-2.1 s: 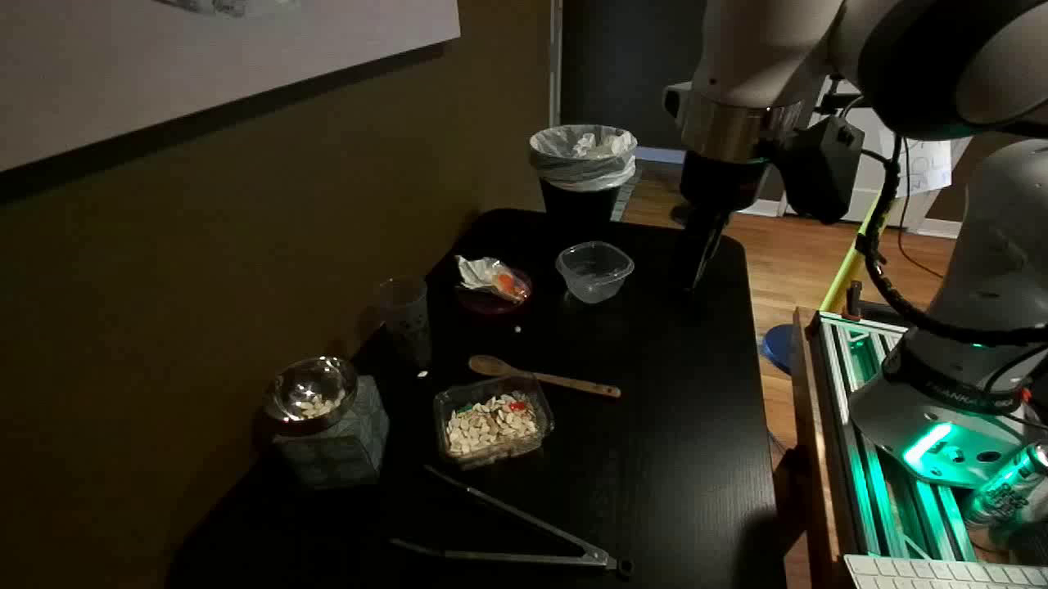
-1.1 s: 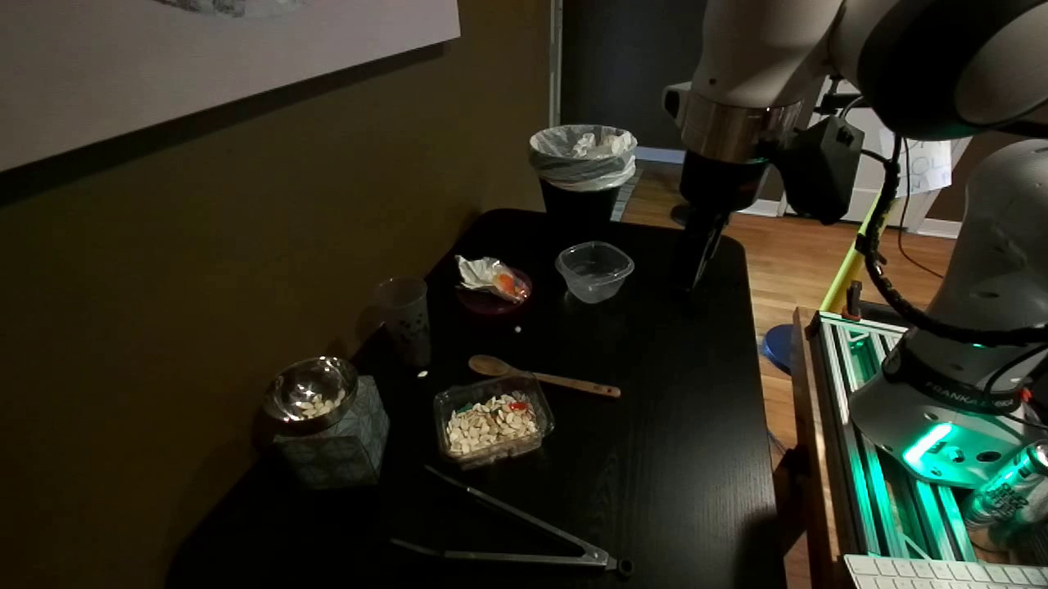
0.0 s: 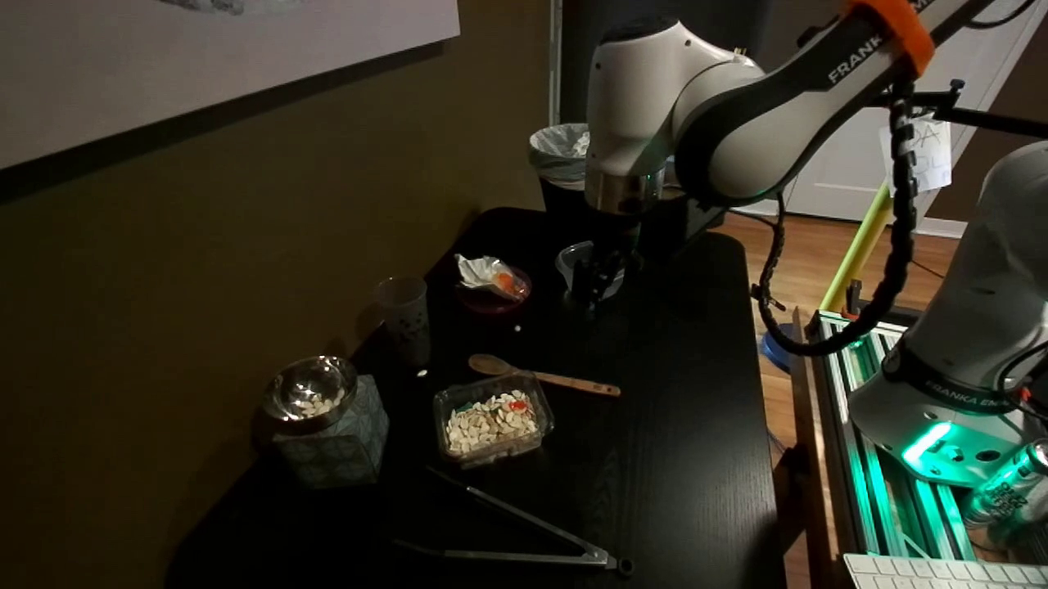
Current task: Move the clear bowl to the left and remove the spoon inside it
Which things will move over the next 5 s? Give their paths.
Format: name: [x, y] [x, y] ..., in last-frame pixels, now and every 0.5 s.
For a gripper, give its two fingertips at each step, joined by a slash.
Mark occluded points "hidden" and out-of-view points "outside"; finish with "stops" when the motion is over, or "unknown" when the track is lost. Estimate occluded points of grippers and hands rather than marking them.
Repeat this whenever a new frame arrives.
clear plastic bowl: [594, 272] [594, 272] [594, 272] [594, 272] [594, 272] [594, 272] [594, 272] [591, 271] [586, 271] [583, 279] [581, 288]
gripper: [628, 286]/[594, 317] [629, 269]/[593, 298] [665, 218]/[629, 238] [662, 217]/[626, 237] [635, 217]/[601, 235] [587, 251]/[559, 271] [584, 268]/[566, 283] [565, 276]/[561, 280] [569, 265]/[567, 267] [568, 274]/[566, 276] [571, 309]/[570, 312]

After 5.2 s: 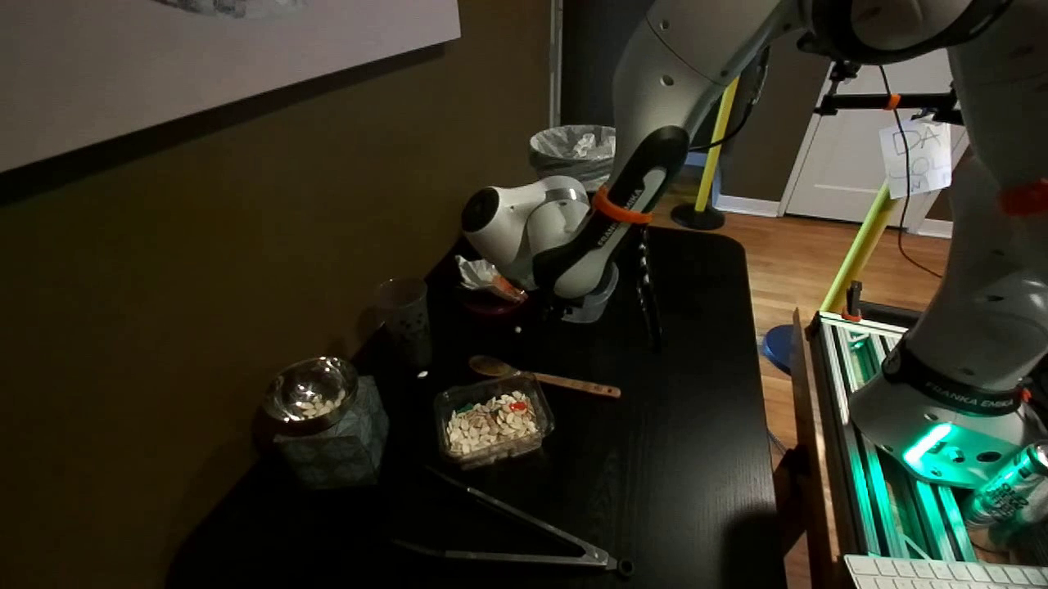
gripper: [569, 306]/[568, 309] [563, 296]/[562, 299] [555, 318]/[555, 321] [561, 318]/[557, 337] [559, 295]/[549, 331] [584, 263]/[576, 298] [575, 246]/[578, 279] [571, 249]/[577, 282] [562, 268]/[575, 295] [565, 295]/[575, 313] [566, 311]/[569, 316]

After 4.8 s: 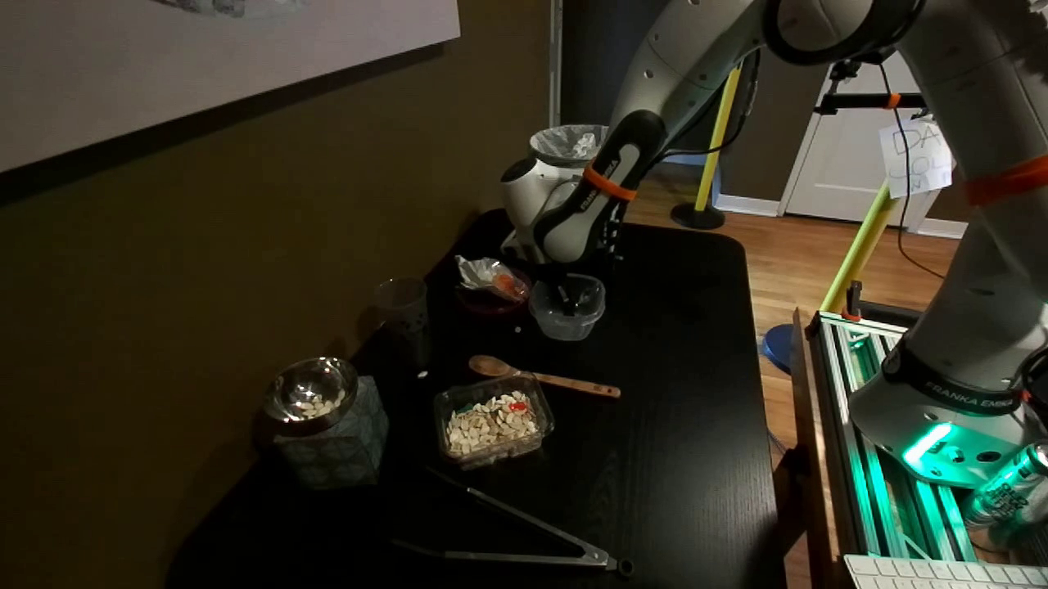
metal spoon: [557, 306] [555, 306] [552, 299] [548, 291] [535, 281] [522, 283] [511, 299] [497, 309] [490, 325] [489, 346] [486, 354]
gripper: [566, 306]/[571, 318] [566, 312]/[567, 314] [555, 308]/[557, 311] [558, 289]/[559, 291] [543, 275]/[545, 278] [504, 279]/[505, 283] [496, 310]/[497, 313] [489, 309]/[489, 313] [484, 322]/[482, 325] [479, 344]/[477, 347] [481, 345]/[473, 365]

